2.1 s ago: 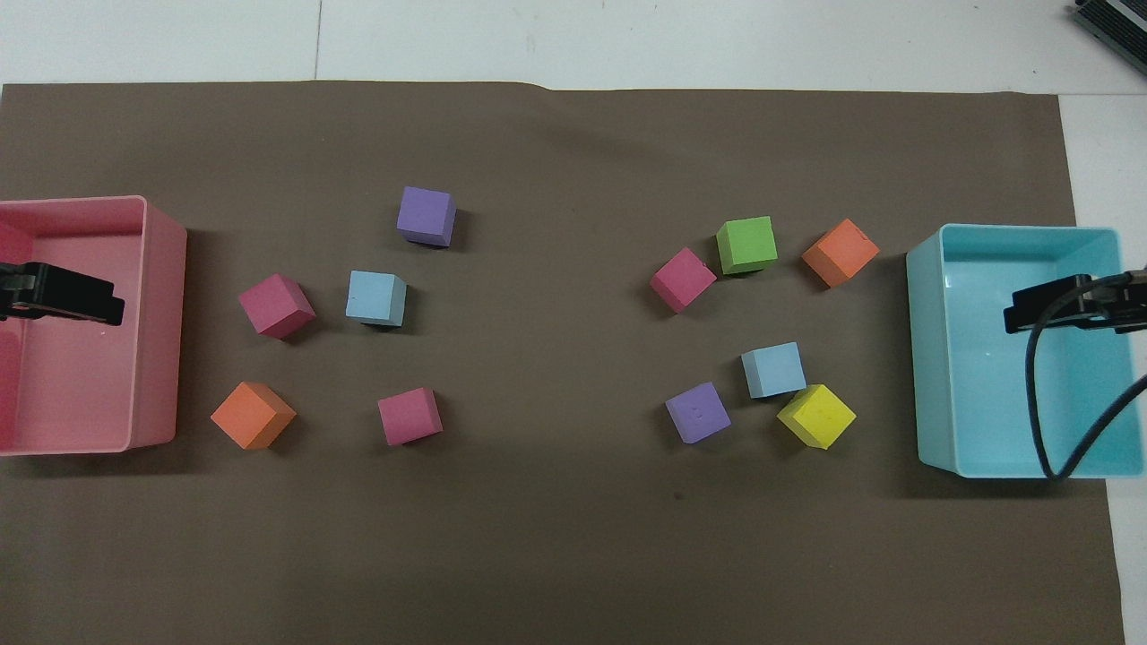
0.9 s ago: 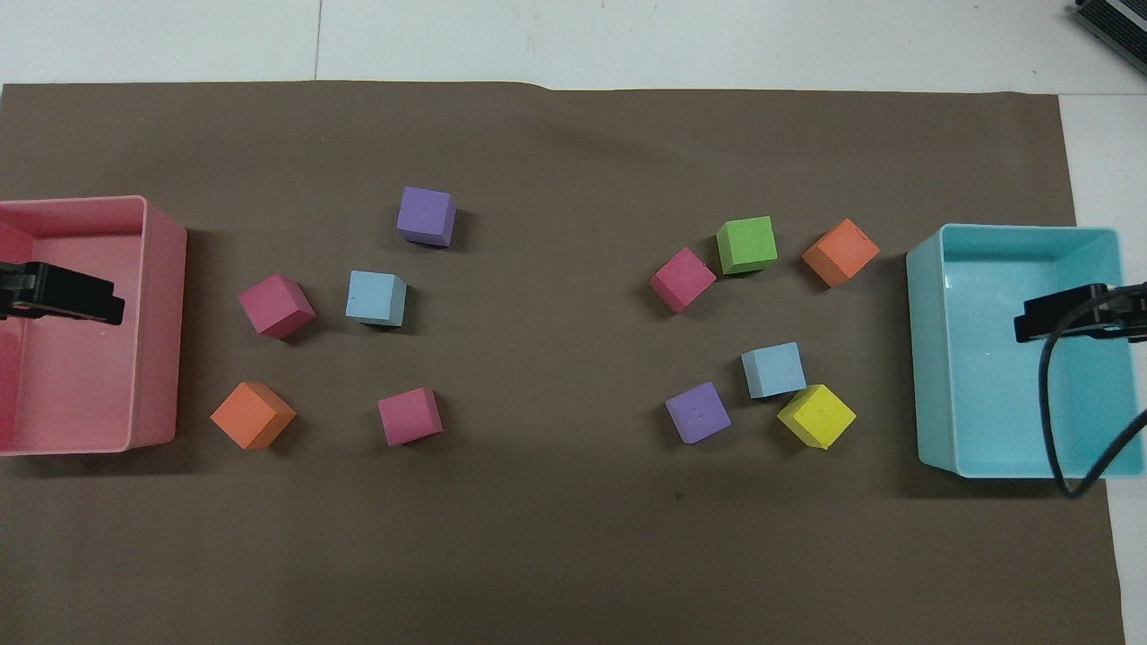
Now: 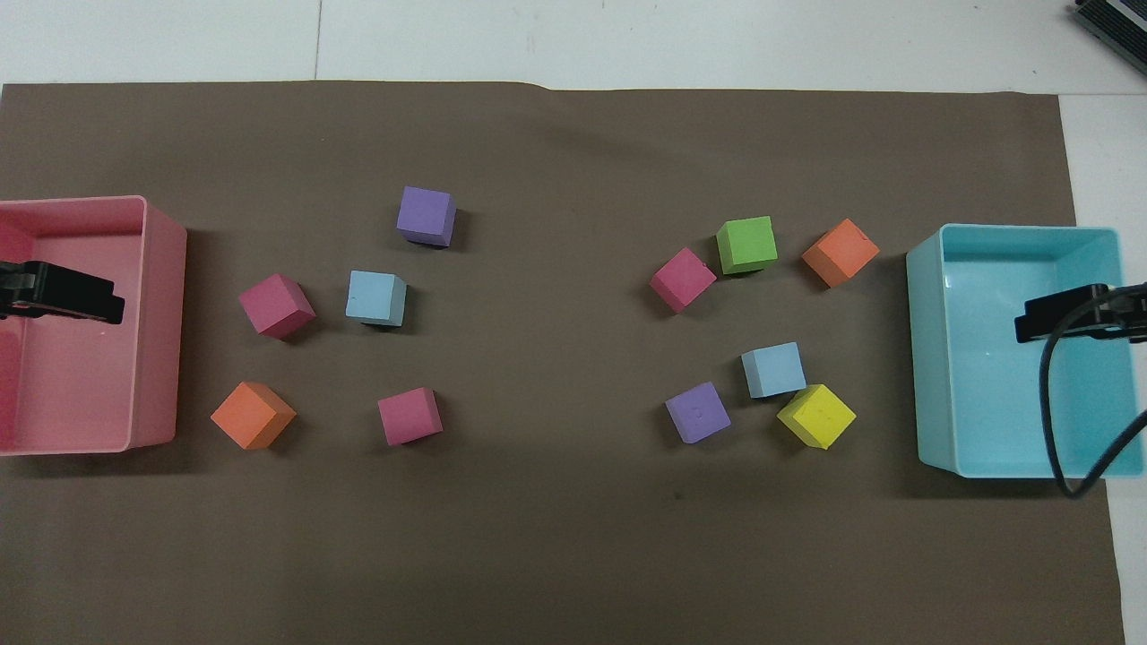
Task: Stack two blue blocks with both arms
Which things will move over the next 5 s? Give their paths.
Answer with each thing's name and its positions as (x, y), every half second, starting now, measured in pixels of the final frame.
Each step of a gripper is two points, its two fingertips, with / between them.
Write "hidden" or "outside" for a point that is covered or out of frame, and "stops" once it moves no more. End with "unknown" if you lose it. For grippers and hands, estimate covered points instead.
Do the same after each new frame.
robot's right gripper: (1130, 329)/(1025, 329) (1129, 329)/(1025, 329) (1129, 329)/(1025, 329) (1129, 329)/(1025, 329) (1129, 329)/(1025, 329) (1130, 329)/(1025, 329) (1121, 326)/(1018, 327) (979, 300)/(889, 312) (886, 310)/(811, 324) (833, 334)/(767, 349) (817, 359)/(756, 372)

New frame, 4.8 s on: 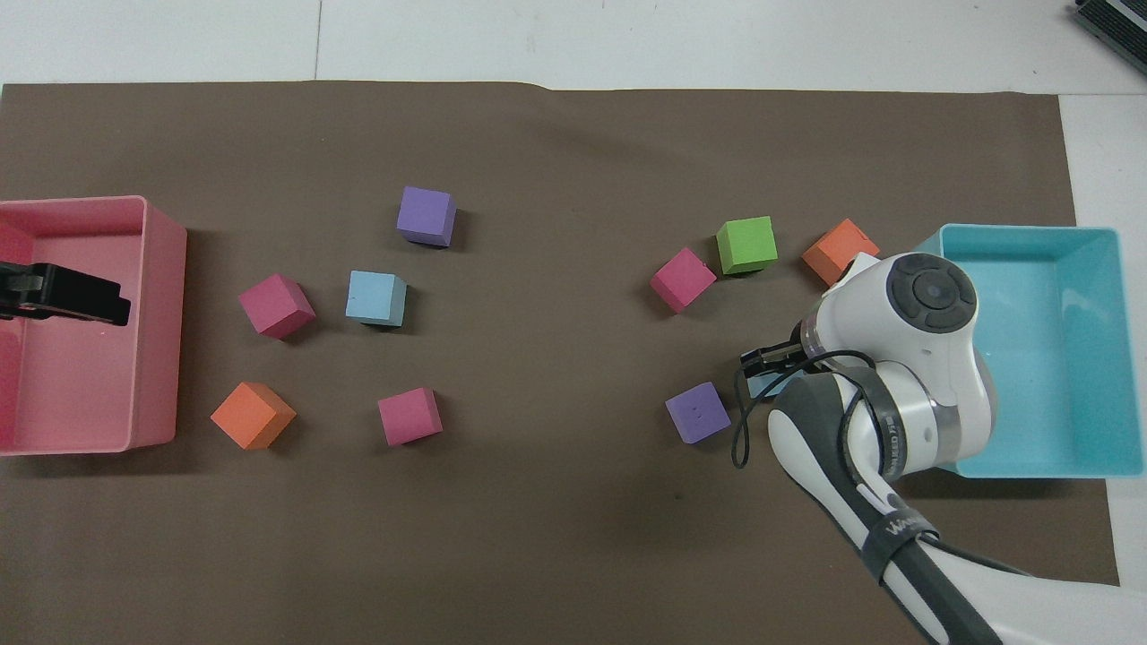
light blue block: (774, 369) (774, 369) (774, 369) (774, 369) (775, 358) (779, 330) (757, 304) (710, 299) hidden hidden hidden
robot's right gripper: (820, 351)/(758, 365) (813, 365)/(752, 377) (809, 373)/(749, 384) (805, 375)/(751, 386) (795, 374)/(758, 380) (804, 335)/(767, 340) (777, 323)/(739, 326) (677, 307)/(638, 307) (583, 326)/(546, 323) (566, 343)/(530, 342) (568, 362)/(533, 363)

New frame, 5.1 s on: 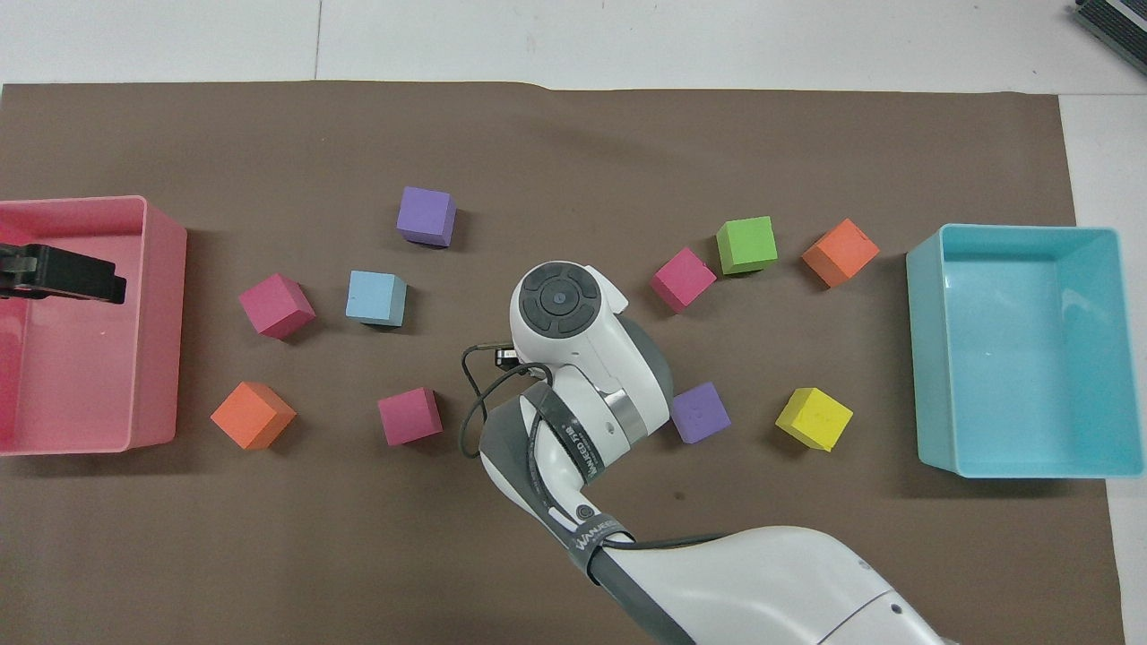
light blue block: (376, 297) (376, 297) (376, 297) (376, 297) (376, 297) (376, 297) (376, 297) (378, 296) (385, 289) (440, 294) (506, 304)
robot's left gripper: (116, 287)/(8, 283) (172, 249)/(75, 243) (277, 236)/(193, 230) (367, 267)/(297, 261) (395, 282)/(331, 275) (400, 294)/(338, 288) (408, 305)/(348, 298) (401, 305)/(355, 300) (395, 294)/(357, 291) (457, 298)/(416, 299) (525, 304)/(483, 309)
robot's right gripper: (569, 363)/(534, 364) (571, 366)/(536, 368) (585, 359)/(522, 362) (621, 314)/(553, 305) (640, 306)/(580, 293) (634, 318)/(586, 302) (613, 328)/(594, 318) (602, 341)/(602, 341) (600, 348)/(600, 348) stops

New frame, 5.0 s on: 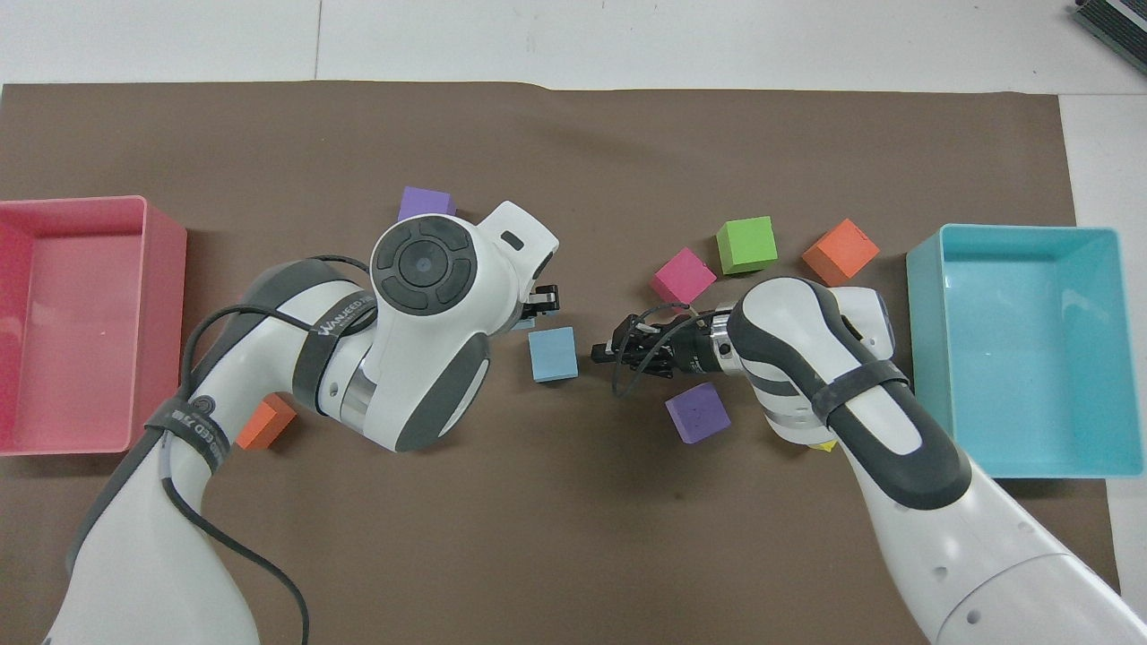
robot's left gripper: (526, 305)/(484, 309) (557, 324)/(516, 327) (574, 341)/(532, 343) (570, 348)/(529, 350) (569, 350)/(528, 352) (571, 353)/(531, 354) (571, 356)/(531, 357) (571, 356)/(531, 358) (574, 357)/(534, 361) (575, 357)/(534, 362) (581, 354)/(523, 362)

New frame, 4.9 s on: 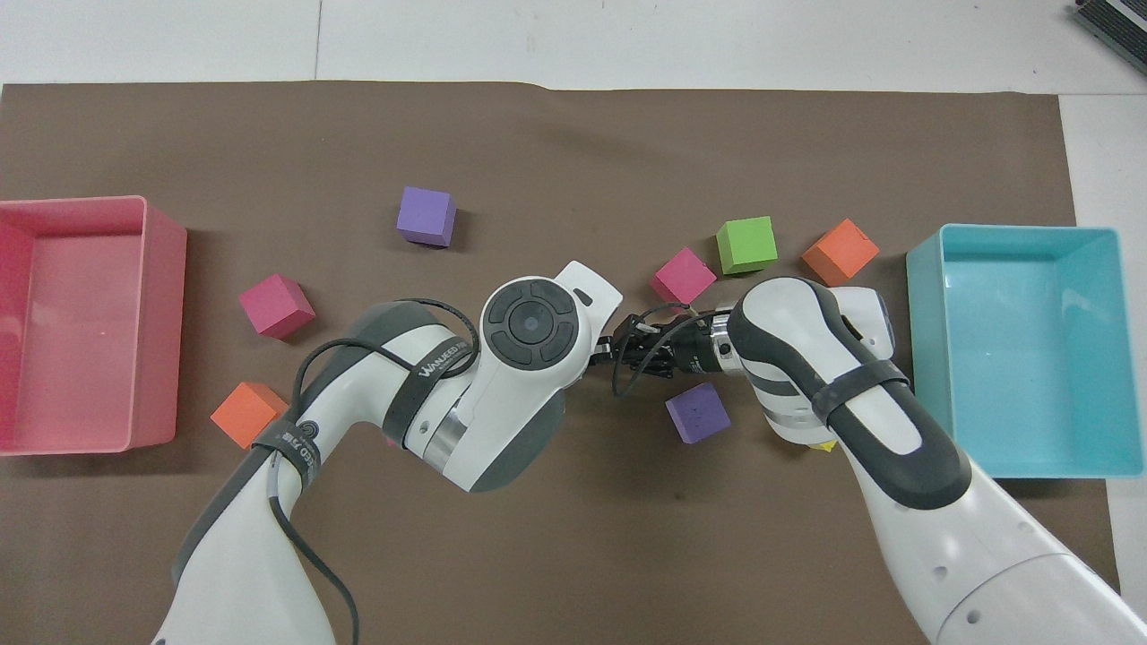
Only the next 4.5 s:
robot's left gripper: (581, 354)/(524, 362) (571, 329)/(503, 340) (428, 281)/(347, 286) (207, 270)/(112, 265) (137, 309)/(35, 299) (133, 309)/(31, 299) (121, 299)/(16, 290) (121, 308)/(16, 299) stops
robot's right gripper: (594, 353)/(594, 353) (594, 353)/(594, 353) (609, 345)/(609, 345) (684, 330)/(658, 324) (795, 291)/(733, 294) (890, 260)/(818, 266) (1001, 256)/(919, 258) (1145, 286)/(1045, 283) outside/(1057, 302) outside/(1073, 317)

